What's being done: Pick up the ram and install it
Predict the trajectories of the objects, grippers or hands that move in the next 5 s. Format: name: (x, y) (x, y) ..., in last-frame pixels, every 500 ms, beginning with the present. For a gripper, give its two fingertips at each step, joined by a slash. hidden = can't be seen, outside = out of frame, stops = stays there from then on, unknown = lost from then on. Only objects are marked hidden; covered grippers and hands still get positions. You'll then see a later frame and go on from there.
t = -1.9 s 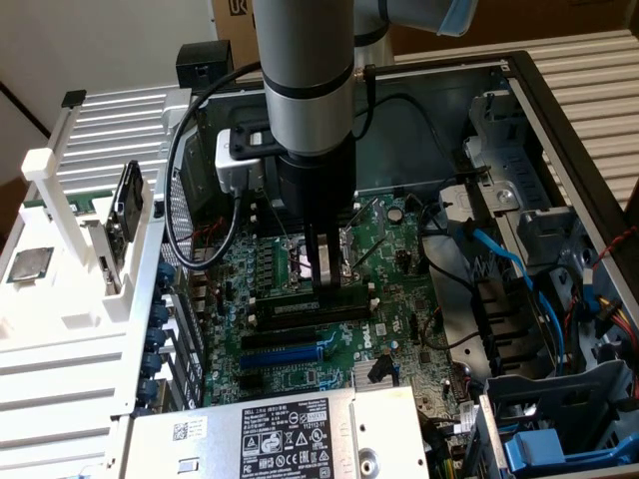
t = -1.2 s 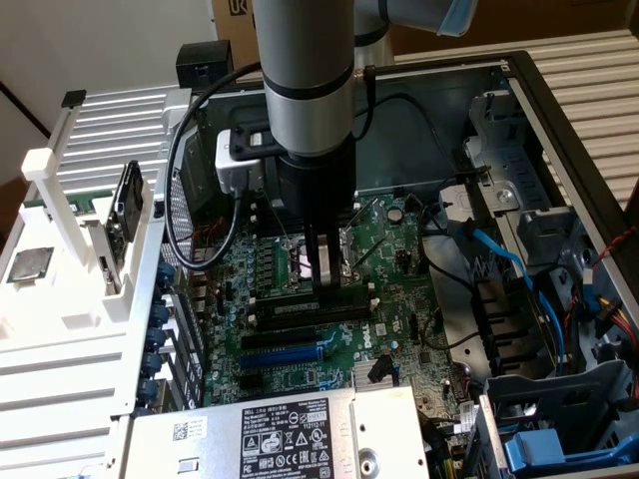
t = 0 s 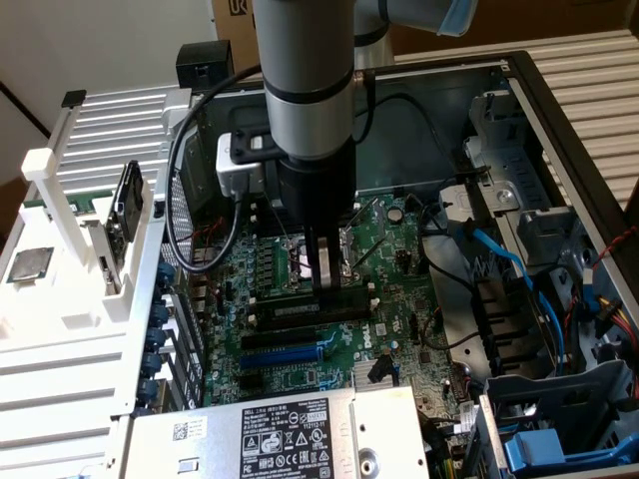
black robot gripper: (329, 300)/(327, 294) (329, 302)/(327, 296) (328, 302)/(327, 295) (328, 301)/(326, 292) (327, 300)/(326, 288) (327, 299)/(325, 285) (325, 297)/(323, 280) (321, 293)/(318, 274) stops

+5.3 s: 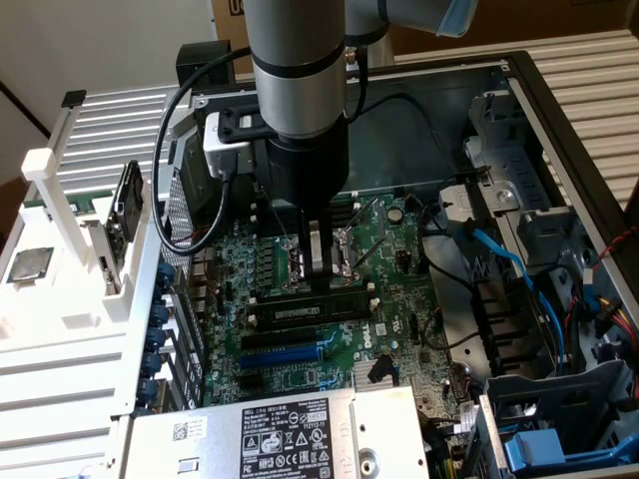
black robot gripper: (321, 289)/(318, 277) (320, 287)/(318, 280) (318, 287)/(317, 282) (316, 288)/(315, 283) (316, 288)/(315, 283) (316, 289)/(315, 284) (316, 291)/(315, 286) stops

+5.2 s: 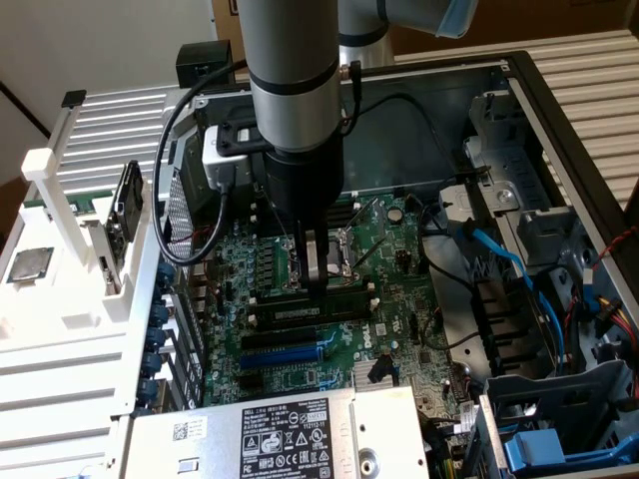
black robot gripper: (316, 295)/(316, 290) (316, 296)/(316, 291) (316, 296)/(316, 291) (316, 297)/(316, 292) (316, 298)/(316, 293) (316, 298)/(316, 293) (316, 299)/(316, 294) (316, 299)/(316, 294) (316, 294)/(315, 289) (316, 280)/(315, 275) (315, 271)/(314, 266)

